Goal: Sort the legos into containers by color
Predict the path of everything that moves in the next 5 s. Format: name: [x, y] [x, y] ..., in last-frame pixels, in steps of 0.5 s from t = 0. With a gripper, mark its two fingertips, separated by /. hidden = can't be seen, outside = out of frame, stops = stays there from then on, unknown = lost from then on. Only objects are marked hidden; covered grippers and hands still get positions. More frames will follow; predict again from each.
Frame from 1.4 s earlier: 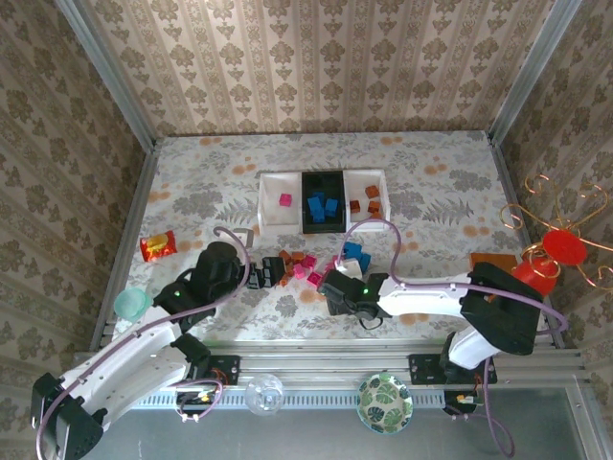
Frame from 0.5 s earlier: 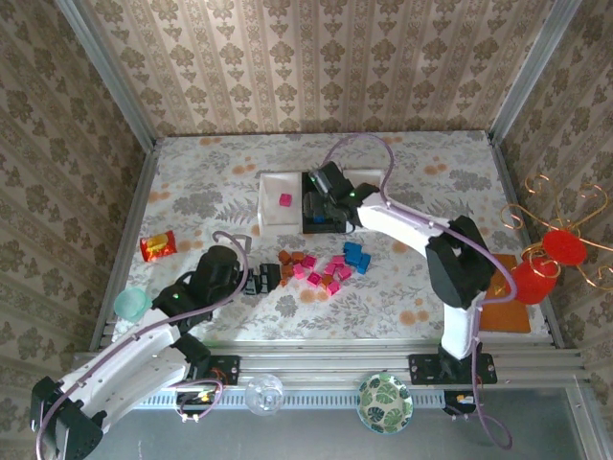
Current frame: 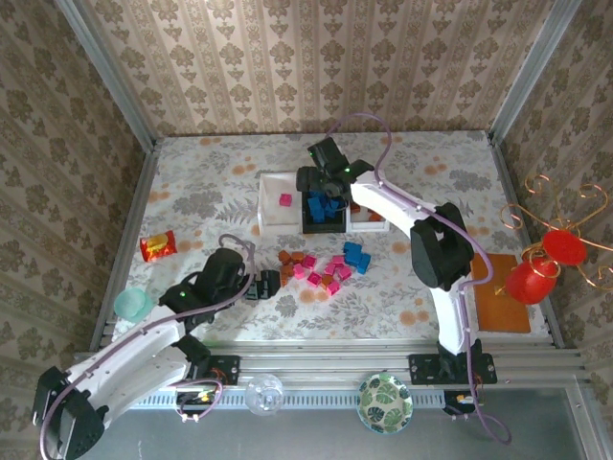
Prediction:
orange lego brick: [284, 279] [286, 274] [288, 270] [290, 265] hidden hidden [360, 189] stops
robot's left gripper: [247, 274]/[276, 276] [264, 284]/[289, 290] [273, 276]/[289, 281] [278, 274]/[287, 277] [349, 199]/[358, 202] [360, 186]/[375, 189] [339, 180]/[365, 187] [282, 234]/[312, 243] [267, 244]/[299, 252] [257, 246]/[289, 252] [239, 258]/[271, 261]
robot's right gripper: [305, 181]/[334, 183] [319, 199]/[350, 200] [331, 208]/[361, 210] [346, 220]/[377, 222] [369, 244]/[400, 249] [366, 254]/[396, 259] [349, 269]/[373, 270] [324, 289]/[346, 283] [326, 292]/[340, 285] [326, 288]/[335, 283] [277, 218]/[287, 215]

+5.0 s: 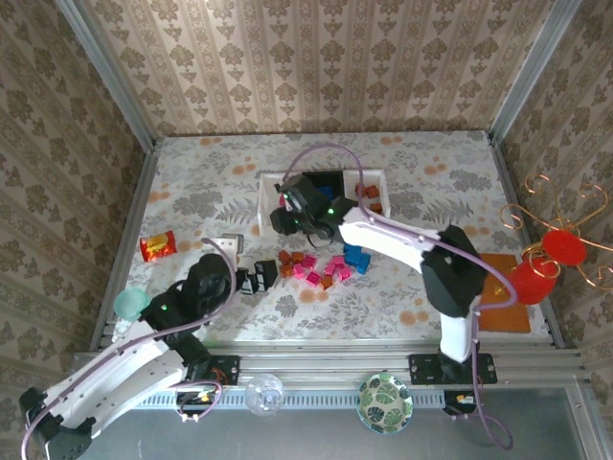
pink lego brick: [344, 273] hidden hidden hidden hidden hidden hidden hidden hidden [275, 205] [275, 205]
robot's left gripper: [239, 258]/[272, 261] [240, 266]/[270, 269] [263, 272]/[290, 275] [251, 262]/[281, 264] [247, 263]/[277, 265] [246, 264]/[276, 266] [245, 264]/[276, 265] [242, 268]/[272, 270] [246, 270]/[276, 271] [276, 271]/[296, 274] [271, 268]/[284, 268]
robot's right gripper: [277, 219]/[287, 216] [271, 199]/[290, 198] [294, 212]/[318, 210] [334, 272]/[359, 270] [339, 280]/[358, 276] [336, 274]/[352, 270] [325, 257]/[335, 253] [270, 210]/[281, 207] [273, 207]/[295, 202] [313, 232]/[337, 228] [325, 232]/[349, 227]

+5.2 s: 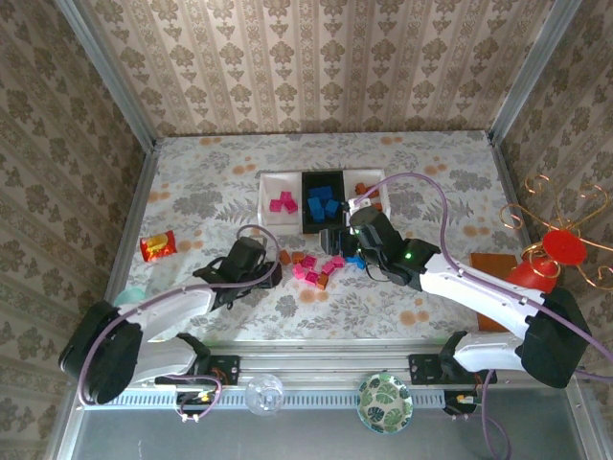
orange lego brick: [322, 281] [322, 281] [322, 281] [322, 281] [322, 281] [322, 281] hidden hidden hidden hidden [356, 202]
robot's left gripper: [261, 270]/[277, 270] [265, 271]/[284, 271] [268, 267]/[280, 267] [304, 240]/[314, 242] [363, 197]/[375, 199] [350, 189]/[373, 193] [279, 230]/[309, 235] [255, 254]/[285, 256] [252, 255]/[283, 256] [252, 259]/[283, 260] [253, 263]/[282, 263]
robot's right gripper: [326, 233]/[350, 229] [329, 233]/[353, 228] [334, 236]/[359, 232] [358, 235]/[384, 233] [372, 241]/[398, 241] [357, 255]/[382, 254] [320, 291]/[342, 281] [312, 287]/[330, 277] [322, 290]/[332, 284] [363, 218]/[374, 218] [352, 199]/[374, 201]

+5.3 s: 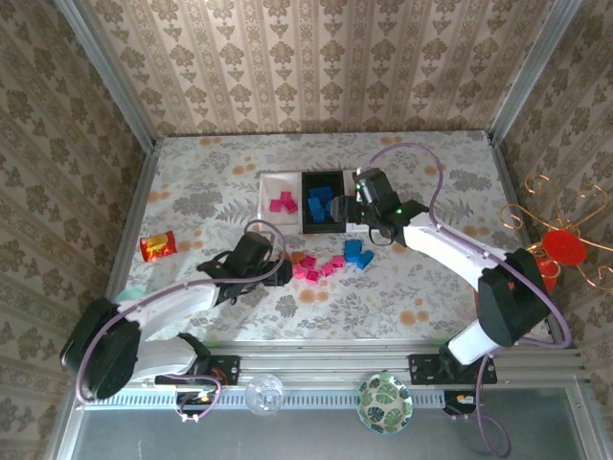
orange lego brick: [284, 257] hidden hidden hidden [363, 208] [363, 208] [362, 209] [362, 209] [362, 209] hidden hidden
robot's left gripper: [263, 267]/[287, 268] [274, 252]/[291, 252] [273, 258]/[280, 258] [325, 217]/[332, 217] [368, 187]/[377, 189] [337, 194]/[359, 198] [267, 255]/[297, 260] [255, 265]/[286, 269] [250, 264]/[282, 266] [241, 268]/[273, 268] [240, 274]/[271, 274]
robot's right gripper: [340, 206]/[363, 205] [344, 222]/[368, 220] [350, 228]/[374, 226] [367, 240]/[392, 240] [373, 245]/[398, 246] [367, 250]/[393, 250] [327, 276]/[350, 268] [319, 272]/[339, 267] [325, 270]/[337, 267] [286, 218]/[298, 215] [267, 197]/[289, 194]

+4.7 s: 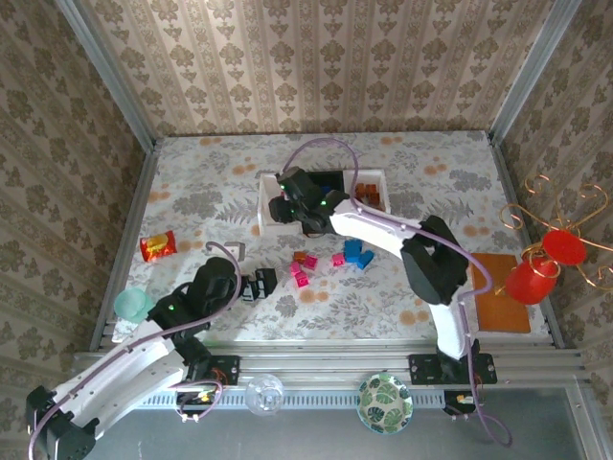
pink lego brick: [301, 279] hidden hidden hidden hidden hidden hidden [273, 213] stops
robot's left gripper: [240, 271]/[271, 271] [242, 276]/[273, 276] [272, 274]/[297, 278] [292, 273]/[315, 280] [300, 280]/[309, 283] [295, 268]/[301, 269] [276, 200]/[282, 199] [268, 185]/[289, 184] [264, 225]/[296, 229] [248, 252]/[279, 254] [245, 255]/[277, 257]
robot's right gripper: [276, 207]/[288, 204] [271, 198]/[293, 194] [312, 236]/[335, 231] [335, 239]/[360, 235] [341, 237]/[366, 233] [344, 238]/[369, 234] [343, 247]/[368, 244] [337, 262]/[361, 258] [324, 264]/[346, 260] [319, 250]/[339, 246] [325, 254]/[344, 249]

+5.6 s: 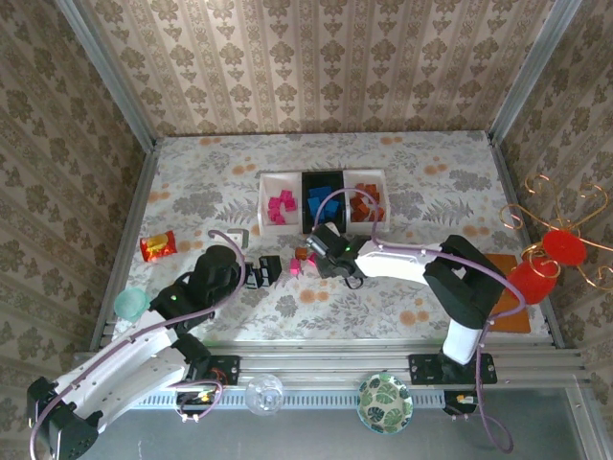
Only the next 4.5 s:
pink lego brick: [295, 266] [295, 266] [295, 266] [295, 266] [295, 266] [295, 266] hidden [289, 251] [286, 238] [282, 217]
robot's left gripper: [244, 257]/[276, 258] [244, 257]/[275, 258] [243, 257]/[275, 258] [237, 264]/[269, 265] [241, 268]/[273, 268] [265, 273]/[288, 275] [289, 267]/[304, 270] [291, 267]/[298, 269] [273, 216]/[280, 216] [271, 197]/[282, 196]
robot's right gripper: [325, 264]/[340, 257] [323, 268]/[342, 260] [327, 268]/[337, 263] [283, 211]/[294, 208] [273, 190]/[294, 188] [291, 207]/[315, 204] [321, 231]/[345, 228] [331, 237]/[355, 234] [338, 250]/[362, 247] [342, 254]/[367, 252]

